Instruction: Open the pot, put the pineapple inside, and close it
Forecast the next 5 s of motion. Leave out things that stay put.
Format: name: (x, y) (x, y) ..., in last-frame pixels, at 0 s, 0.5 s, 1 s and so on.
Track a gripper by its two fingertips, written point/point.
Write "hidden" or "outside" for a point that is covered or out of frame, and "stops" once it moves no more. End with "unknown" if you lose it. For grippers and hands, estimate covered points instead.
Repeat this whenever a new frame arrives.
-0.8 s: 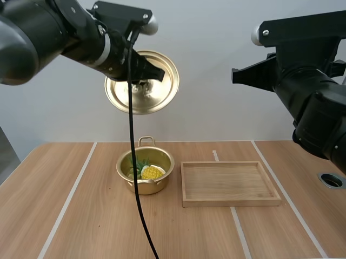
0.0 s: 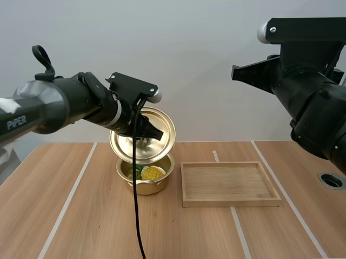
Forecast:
gold pot lid with black knob: (143, 135) (143, 151) (144, 159) (144, 162) stops
left gripper: (137, 134)/(146, 136) (139, 149)/(148, 151) (139, 157)/(149, 159) (140, 160)/(148, 161) (139, 159)/(150, 162) (133, 157)/(154, 162) (126, 118)/(151, 123) (105, 78)/(140, 83) (63, 67)/(114, 71) (35, 107)/(94, 110) (32, 145)/(87, 146)
right gripper: (270, 72)/(307, 73) (270, 72)/(307, 73) (270, 72)/(307, 73) (270, 72)/(307, 73) (270, 72)/(307, 73) (270, 72)/(307, 73) (271, 72)/(307, 73) (274, 68)/(312, 69) (283, 53)/(327, 51) (285, 66)/(331, 65) (269, 124)/(312, 124)

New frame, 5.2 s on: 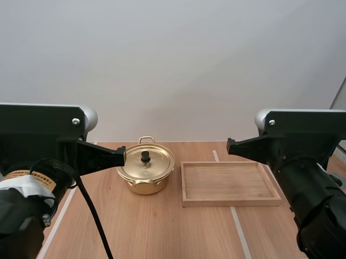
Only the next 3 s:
left gripper: (32, 154)/(86, 154) (32, 154)/(86, 154) (50, 174)/(97, 174) (67, 194)/(107, 194) (70, 197)/(109, 197) stops
right gripper: (262, 148)/(303, 149) (258, 158)/(297, 158) (257, 171)/(295, 171) (255, 184)/(292, 185) (254, 186)/(291, 186) (250, 188)/(286, 187) (240, 196)/(275, 195)

